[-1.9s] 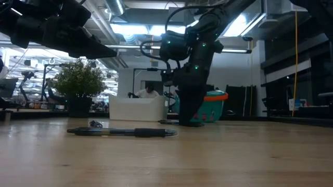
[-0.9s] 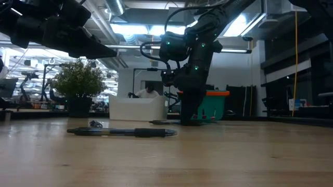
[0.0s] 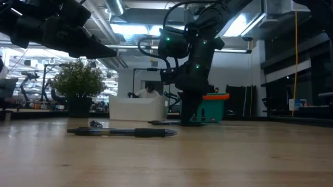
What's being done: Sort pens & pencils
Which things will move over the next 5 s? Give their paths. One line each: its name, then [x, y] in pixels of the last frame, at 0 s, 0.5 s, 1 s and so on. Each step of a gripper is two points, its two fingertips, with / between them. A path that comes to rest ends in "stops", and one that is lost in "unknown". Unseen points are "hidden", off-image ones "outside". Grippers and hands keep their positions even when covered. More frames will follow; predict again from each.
black retractable pen: [177, 123] [171, 113] [168, 92] [165, 70] [172, 77] [186, 104] [197, 125] stops
robot's left gripper: [117, 54]/[113, 53] [117, 54]/[113, 53] [117, 54]/[113, 53] [117, 54]/[114, 52] [117, 53]/[114, 52] [116, 52]/[112, 50] [116, 52]/[112, 50] [122, 49]/[119, 47] [128, 57]/[127, 55] stops
robot's right gripper: [184, 128]/[184, 128] [177, 116]/[177, 116] [177, 96]/[177, 96] [173, 75]/[173, 75] [176, 62]/[176, 62] [181, 63]/[181, 63] [197, 77]/[197, 77] [199, 65]/[200, 65] [194, 68]/[194, 69] [191, 73]/[192, 74] [192, 77]/[200, 84]

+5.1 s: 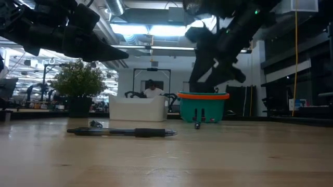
black retractable pen: [197, 125] [197, 125] [197, 125] [204, 125] [205, 124] [198, 115] [186, 86] [178, 64] [174, 56] [171, 49] [175, 58]
robot's left gripper: [129, 56]/[127, 56] [129, 56]/[127, 55] [129, 55]/[127, 54] [129, 55]/[127, 54] [129, 55]/[127, 54] [129, 55]/[127, 54] [129, 56]/[127, 55] [130, 49]/[129, 47] [131, 45]/[130, 42] [133, 33]/[131, 29] [160, 39]/[158, 35]
robot's right gripper: [189, 84]/[199, 91] [189, 107]/[201, 113] [188, 124]/[201, 128] [198, 127]/[209, 126] [206, 131]/[207, 130] [202, 128]/[203, 128] [182, 89]/[183, 89] [176, 59]/[177, 59] [173, 39]/[173, 40] [169, 42]/[169, 43] [168, 46]/[168, 46]

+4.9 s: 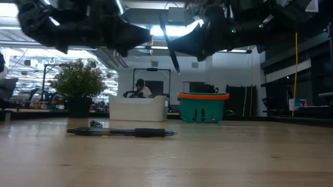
black retractable pen: [170, 45] [190, 94] [201, 117] [207, 125] [207, 125] [207, 125] [207, 125] [206, 125] [206, 125] [200, 125] [193, 125]
robot's left gripper: [151, 38]/[150, 33] [171, 36]/[170, 32] [171, 42]/[169, 38] [171, 63]/[170, 59] [186, 82]/[186, 80] [200, 107]/[200, 105] [200, 115]/[201, 114] [198, 122]/[199, 121] [193, 131]/[195, 130] [184, 134]/[184, 134] [180, 131]/[180, 131]
robot's right gripper: [168, 46]/[168, 46] [168, 48]/[168, 48] [169, 50]/[169, 50] [179, 44]/[179, 44] [195, 29]/[195, 30] [204, 35]/[204, 35] [211, 31]/[211, 31] [223, 26]/[223, 26] [225, 30]/[224, 31] [225, 31]/[225, 32] [228, 37]/[228, 37]

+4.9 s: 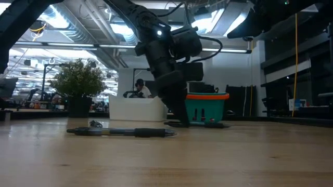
black retractable pen: [197, 125] [170, 124] [160, 121] [160, 121] [160, 121] [161, 121] [161, 121] [161, 121] [160, 121] [157, 119] [150, 104]
robot's left gripper: [181, 133]/[181, 133] [159, 124]/[159, 124] [151, 105]/[151, 106] [157, 100]/[157, 100] [162, 100]/[163, 100] [161, 111]/[161, 112] [160, 115]/[159, 116] [157, 127]/[156, 128] [155, 129]/[155, 129] [157, 120]/[156, 120] [148, 110]/[148, 110]
robot's right gripper: [228, 37]/[227, 37] [229, 39]/[229, 39] [229, 38]/[229, 39] [228, 36]/[228, 37] [228, 37]/[228, 37] [228, 37]/[228, 38] [228, 38]/[228, 39] [229, 39]/[228, 39] [229, 40]/[229, 40] [232, 45]/[232, 45] [232, 45]/[232, 45]

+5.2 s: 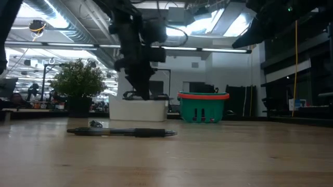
black retractable pen: [148, 99] [148, 71] [146, 71] [147, 64] [143, 72] [140, 81] hidden hidden hidden hidden hidden
robot's left gripper: [147, 100]/[146, 100] [147, 73]/[147, 73] [146, 72]/[146, 72] [149, 61]/[149, 61] [148, 70]/[148, 70] [137, 88]/[138, 88] [138, 99]/[138, 99] [134, 109]/[134, 109] [132, 109]/[132, 109] [133, 107]/[133, 107] [137, 92]/[137, 91]
robot's right gripper: [232, 46]/[232, 46] [229, 46]/[229, 47] [214, 45]/[213, 45] [202, 44]/[202, 44] [201, 42]/[201, 42] [200, 45]/[200, 45] [200, 47]/[200, 47] [200, 49]/[200, 49] stops

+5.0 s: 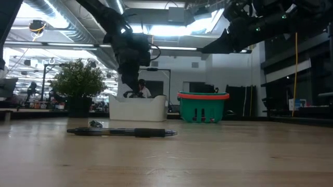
black retractable pen: [122, 132] [122, 132] [122, 132] [122, 132] [123, 132] [124, 132] [124, 132] [125, 132] [127, 132] [130, 121] [132, 95]
robot's left gripper: [137, 92]/[137, 91] [140, 92]/[138, 91] [134, 96]/[132, 96] [121, 103]/[119, 101] [114, 119]/[110, 117] [113, 146]/[109, 146] [116, 149]/[113, 149] [127, 150]/[124, 151] [127, 150]/[126, 150] [132, 134]/[130, 135] [126, 124]/[124, 124]
robot's right gripper: [201, 51]/[201, 52] [201, 50]/[201, 50] [204, 49]/[203, 50] [205, 47]/[205, 47] [205, 48]/[205, 48] [206, 49]/[205, 49] [206, 49]/[206, 49] [206, 48]/[206, 49] [207, 43]/[207, 44] [208, 45]/[208, 45] [209, 47]/[209, 47]

